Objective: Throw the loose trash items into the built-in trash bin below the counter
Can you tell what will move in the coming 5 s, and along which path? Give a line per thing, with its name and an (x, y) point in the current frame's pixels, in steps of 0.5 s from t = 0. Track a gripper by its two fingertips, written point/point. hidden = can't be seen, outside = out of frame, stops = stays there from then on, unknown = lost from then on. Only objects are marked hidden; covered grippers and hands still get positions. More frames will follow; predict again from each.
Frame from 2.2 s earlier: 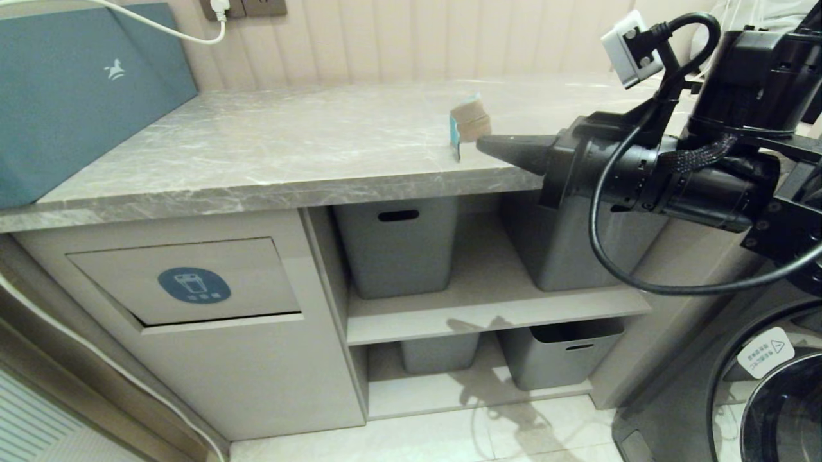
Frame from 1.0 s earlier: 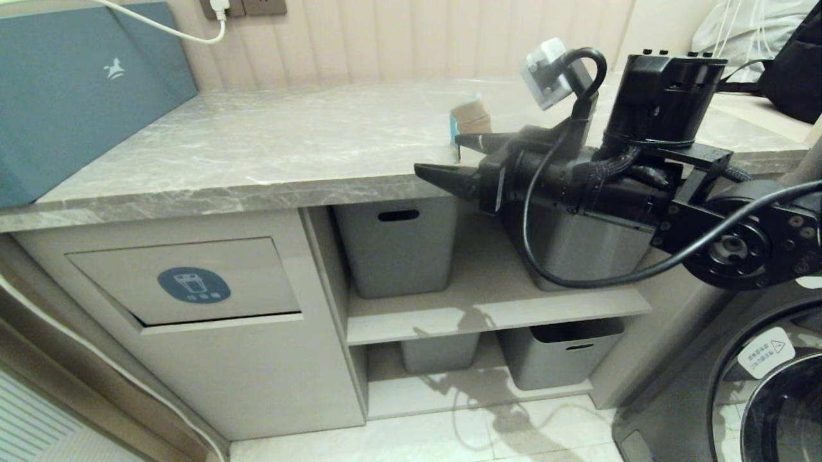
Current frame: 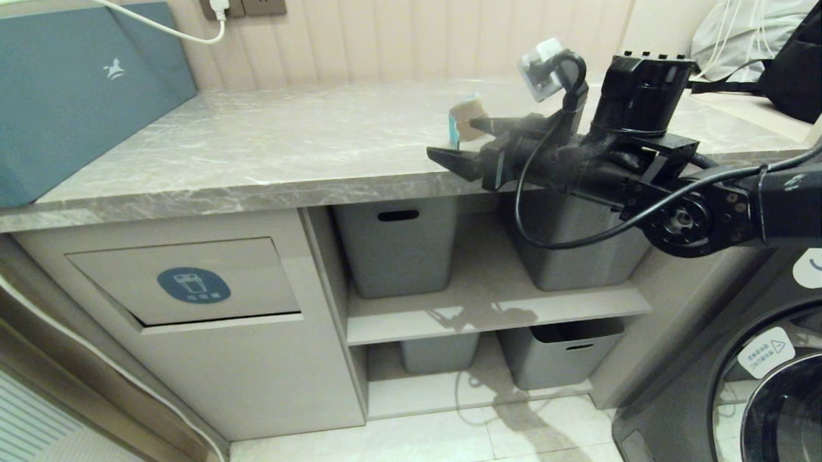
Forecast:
torn blue cardboard piece: (467, 126) (467, 126) (459, 126) (446, 113) (447, 72) (388, 251) (359, 335) (329, 368) (213, 421) (286, 384) (343, 348)
trash bin flap with blue sticker: (187, 281) (187, 281) (187, 281) (187, 281) (187, 281) (186, 289) (191, 295) (194, 301) (189, 287) stops
robot's left gripper: outside outside outside outside outside outside (17, 329)/(20, 331) (81, 255)/(84, 256) (140, 257)/(142, 258) (142, 256)/(145, 258) (185, 264)/(188, 266)
robot's right gripper: (423, 145)/(469, 119) (411, 145)/(456, 119) (422, 143)/(445, 129) (440, 108)/(442, 107) (446, 14)/(448, 13) (347, 376)/(349, 364) outside outside outside (336, 404)/(338, 398) (347, 376)/(348, 371)

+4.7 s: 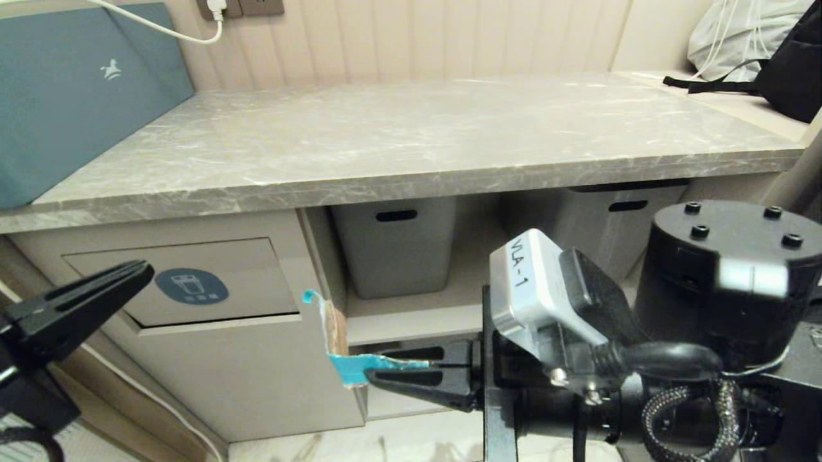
torn blue cardboard piece: (352, 352) (339, 346) (325, 323) (321, 310) (321, 304) (318, 309) (315, 307) (312, 297) (316, 261) (342, 171) (343, 95)
robot's left gripper: (145, 254)/(148, 255) (214, 272)/(216, 275) (258, 289)/(261, 291) (260, 292)/(266, 299) (243, 269)/(286, 322) (239, 242)/(299, 315) (237, 225)/(301, 277) (211, 283)/(251, 279) (191, 240)/(180, 177) (167, 212)/(93, 97) (175, 140)/outside
robot's right gripper: (354, 380)/(356, 375) (341, 373)/(343, 368) (326, 342)/(328, 337) (325, 337)/(327, 332) (324, 329)/(326, 324) (319, 333)/(321, 328) (321, 338)/(323, 333) (319, 322)/(321, 317) (311, 303)/(314, 298) (322, 170)/(325, 169) (338, 74)/(342, 76)

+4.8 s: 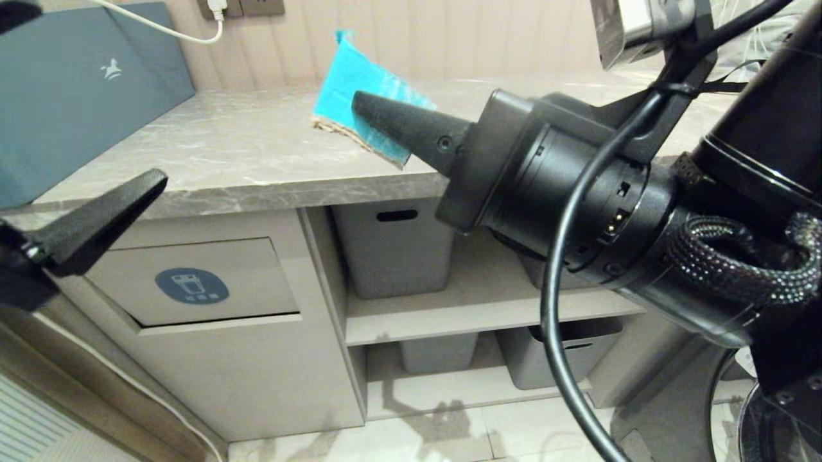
torn blue cardboard piece: (367, 103) (306, 83) (259, 77) (244, 88) (243, 97) (240, 109) (232, 103) (226, 100) (219, 99) (206, 96) (200, 112)
robot's left gripper: (159, 159)/outside (206, 103)/outside (264, 135)/outside (291, 133)/outside (283, 102)/outside (266, 77)/outside (253, 62)/outside (227, 5)/outside (225, 7)/outside outside (201, 10)/(195, 1)
robot's right gripper: (340, 97)/(343, 99) (296, 50)/(301, 52) (210, 66)/(217, 68) (206, 78)/(213, 80) (200, 96)/(207, 97) (199, 117)/(206, 117) (202, 112)/(209, 112) (206, 121)/(213, 121) (226, 144)/(232, 143) (189, 144)/(285, 131) (213, 251)/(323, 190)

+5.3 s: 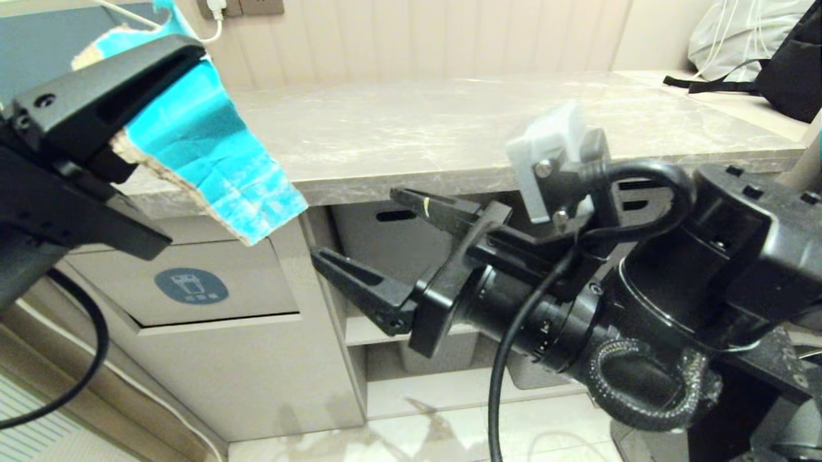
torn blue cardboard piece: (195, 131) (187, 129) (180, 127) (185, 131) (180, 127) (172, 119) (163, 111) (153, 111) (145, 115) (138, 113) (149, 144)
robot's left gripper: (200, 31)/(194, 23) (190, 25)/(185, 16) (187, 23)/(181, 15) (191, 27)/(185, 18) (193, 26)/(187, 17) outside outside outside outside outside (156, 42)/(150, 35)
robot's right gripper: (295, 256)/(383, 194) (355, 187)/(418, 154) (498, 140)/(500, 138) (666, 97)/(669, 96) (782, 152)/(785, 151) outside outside outside outside outside outside

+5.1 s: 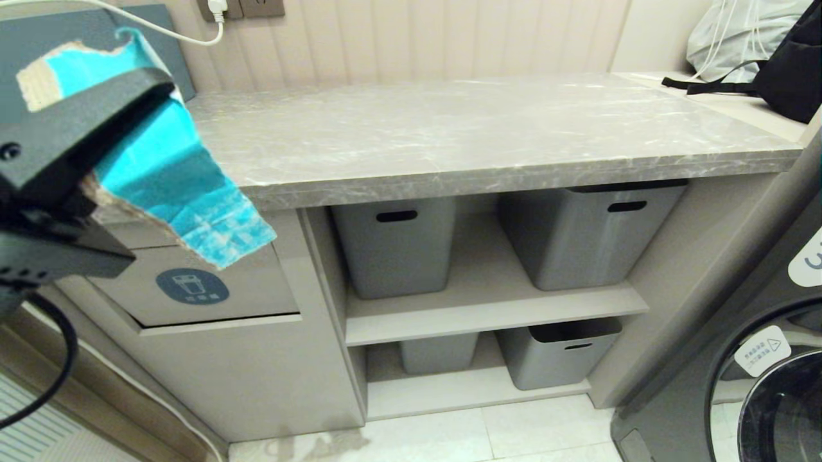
torn blue cardboard piece: (150, 149) (165, 301) (180, 353) (179, 355) (171, 333) (179, 327) (185, 322) (196, 306) (207, 296) (216, 288) (226, 280)
trash bin flap with blue sticker: (187, 281) (187, 281) (187, 281) (187, 281) (187, 281) (187, 281) (187, 281) (187, 281) (188, 272) (188, 261) (189, 250)
robot's left gripper: (167, 63)/(163, 57) (208, 257)/(207, 257) (218, 310)/(220, 310) (202, 330)/(204, 330) (184, 312)/(187, 311) (192, 312)/(195, 312) (193, 315)/(195, 315) (205, 299)/(207, 299) (217, 290)/(219, 290) (225, 279)/(227, 279) (233, 270)/(235, 270)

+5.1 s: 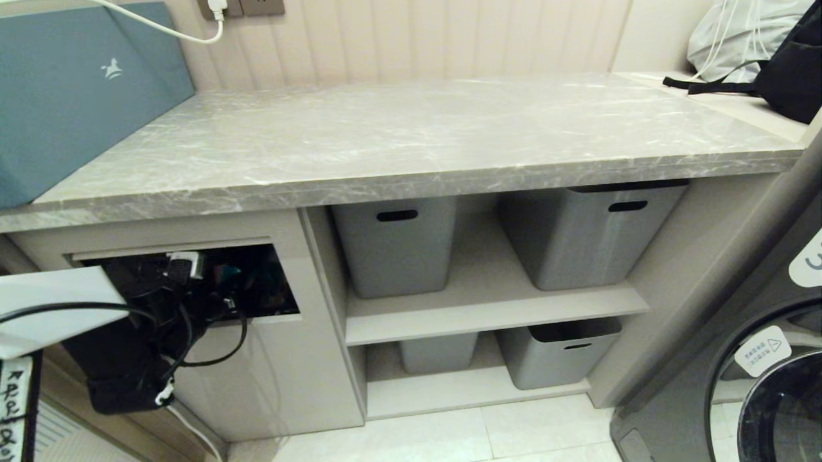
trash bin flap with blue sticker: (189, 249) (192, 255) (193, 262) (192, 271) (188, 280) stops
robot's left gripper: (234, 269)/(236, 269) (223, 272)/(246, 273) (212, 272)/(253, 272) (220, 278)/(226, 278) (206, 297)/(208, 297) (176, 318)/(178, 318) (140, 310)/(143, 311) (104, 355)/(107, 355) (52, 451)/(55, 451) outside outside

